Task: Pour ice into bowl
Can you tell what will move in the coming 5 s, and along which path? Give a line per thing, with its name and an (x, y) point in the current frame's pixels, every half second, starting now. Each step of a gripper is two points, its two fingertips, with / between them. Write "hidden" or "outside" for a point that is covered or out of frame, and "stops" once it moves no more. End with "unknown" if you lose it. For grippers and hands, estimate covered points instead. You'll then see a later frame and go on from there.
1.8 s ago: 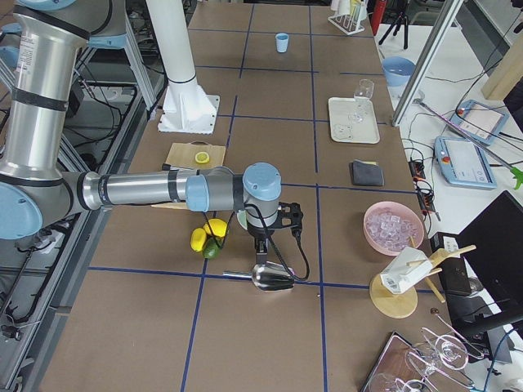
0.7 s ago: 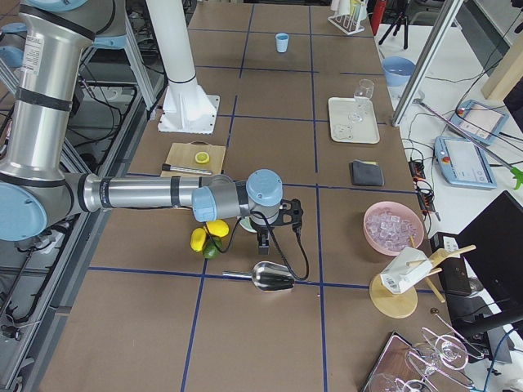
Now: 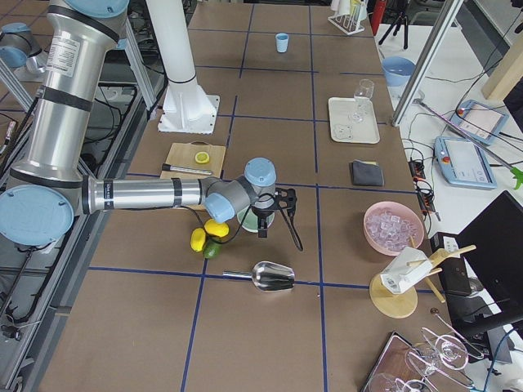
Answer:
pale green bowl: (256, 217) (256, 217) (256, 217) (258, 210) (268, 170) (279, 129) (278, 112) (276, 97) (275, 92) (275, 93) hidden
robot's left gripper: outside outside outside outside outside outside outside outside outside outside (292, 8)/(287, 11)
robot's right gripper: (265, 211)/(264, 234) (259, 217)/(258, 239) (254, 221)/(253, 241) (256, 227)/(256, 233) (267, 199)/(268, 200) (275, 139)/(275, 140) (266, 103)/(266, 104) (270, 101)/(269, 101) (270, 100)/(268, 103) (281, 80)/(275, 96) (288, 88)/(281, 106)

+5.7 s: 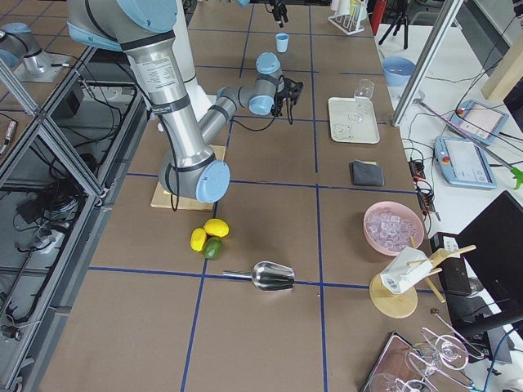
robot's left gripper: (286, 23)/(282, 28) (278, 26)/(276, 33) (276, 25)/(274, 33) (273, 30)/(272, 38) (275, 36)/(275, 45) (277, 36)/(276, 45) (278, 38)/(278, 47) (281, 39)/(282, 48) (284, 39)/(285, 48) (285, 39)/(286, 47) (290, 43)/(290, 50)

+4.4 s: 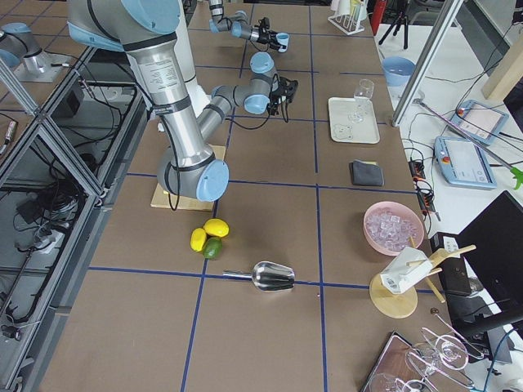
light blue cup: (282, 42) (286, 44) (284, 49) (283, 55) (281, 64) (280, 70) (279, 70) (279, 70) (279, 70) (278, 68) (278, 65)
robot's left gripper: (284, 39)/(286, 48) (288, 41)/(289, 48) (298, 49)/(296, 58) (294, 50)/(290, 63) (288, 62)/(283, 74) (288, 67)/(283, 77) (286, 69)/(280, 76) (285, 71)/(279, 75) stops
robot's right gripper: (284, 96)/(277, 113) (284, 95)/(277, 112) (286, 95)/(279, 113) (287, 100)/(281, 117) (288, 101)/(281, 118) (288, 102)/(281, 119) (288, 102)/(281, 119) (288, 103)/(281, 121) stops

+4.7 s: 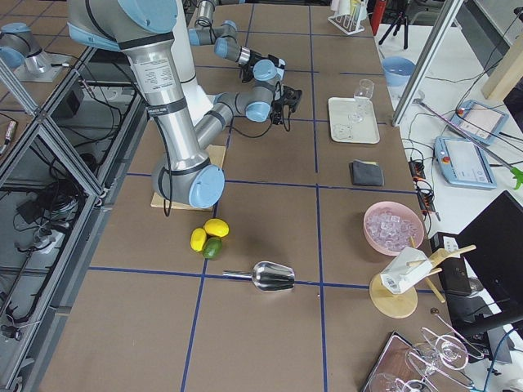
light blue cup: (278, 67) (278, 63) (277, 60) (277, 56) (279, 52) (280, 48) (282, 43) stops
robot's left gripper: (284, 68)/(278, 73) (282, 67)/(275, 76) (276, 62)/(272, 73) (278, 58)/(277, 67) (280, 50)/(281, 58) (284, 42)/(285, 48) (286, 40)/(288, 46) (286, 42)/(288, 48) (286, 41)/(288, 48) (285, 36)/(287, 45) (284, 32)/(286, 40)

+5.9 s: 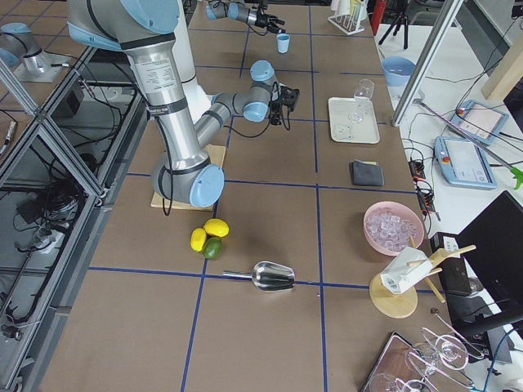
robot's left gripper: (285, 23)/(285, 30) (289, 18)/(288, 27) (297, 7)/(294, 18) outside/(296, 10) (299, 1)/(294, 11) outside/(295, 5) stops
robot's right gripper: (286, 106)/(279, 123) (285, 103)/(279, 120) (282, 100)/(276, 118) (278, 96)/(272, 113) (277, 89)/(272, 105) (277, 90)/(273, 103) (271, 98)/(270, 109) (272, 98)/(270, 107) (272, 99)/(270, 108) (272, 100)/(270, 108) (271, 102)/(271, 103)

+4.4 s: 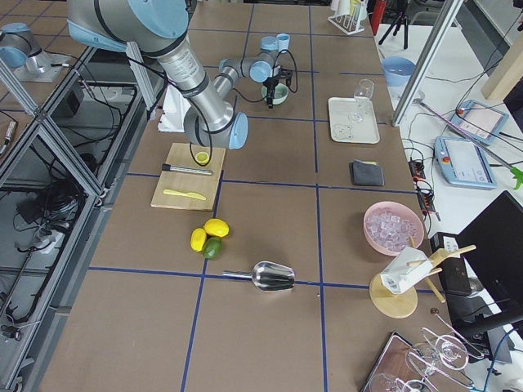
pale green bowl: (275, 93) (277, 92) (279, 90) (279, 104) (276, 138) (274, 171) (272, 195) (271, 199) stops
robot's right gripper: (272, 100)/(270, 108) (271, 103)/(271, 105) (275, 92)/(275, 93) (279, 115)/(279, 116) (277, 164)/(277, 165) (272, 199)/(271, 200) (268, 212)/(268, 213) (269, 211)/(267, 217) (278, 200)/(273, 221) (281, 215)/(278, 240) (282, 251)/(287, 279)

